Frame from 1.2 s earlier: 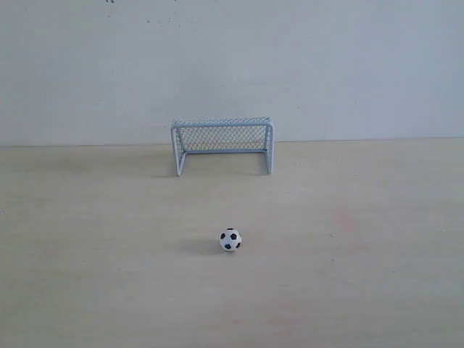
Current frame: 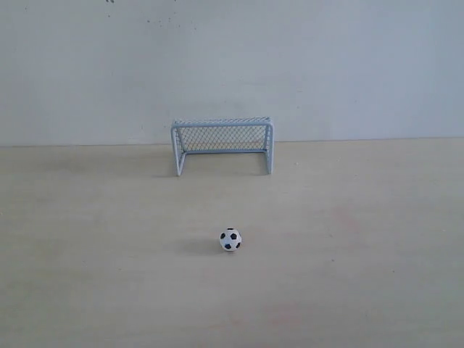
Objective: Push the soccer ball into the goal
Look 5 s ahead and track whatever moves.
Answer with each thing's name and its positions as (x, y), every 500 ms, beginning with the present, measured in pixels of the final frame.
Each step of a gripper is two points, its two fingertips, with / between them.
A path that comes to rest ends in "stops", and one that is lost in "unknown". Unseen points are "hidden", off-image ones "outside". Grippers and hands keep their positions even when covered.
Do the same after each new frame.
small black-and-white soccer ball: (231, 240) (231, 240) (231, 240) (231, 240) (231, 240) hidden hidden hidden hidden (198, 175) (174, 186)
robot's right gripper: outside (401, 142)/(402, 142) (322, 196)/(322, 196) (239, 252)/(239, 252) (235, 269)/(235, 269) (228, 272)/(228, 271) (230, 268)/(230, 268) (219, 162)/(220, 162) (285, 206)/(285, 206) (327, 240)/(327, 240) (302, 246)/(302, 246)

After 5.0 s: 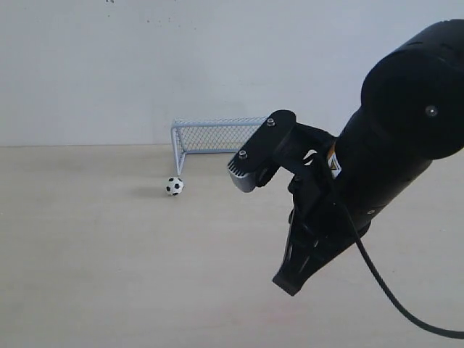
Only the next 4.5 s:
small black-and-white soccer ball: (174, 186) (146, 201) (112, 218) (75, 237) (29, 262) (1, 278) hidden hidden hidden hidden
robot's right gripper: (302, 246)/(302, 246) (301, 246)/(301, 246) (300, 246)/(300, 246) (275, 220)/(275, 219) outside outside outside stops

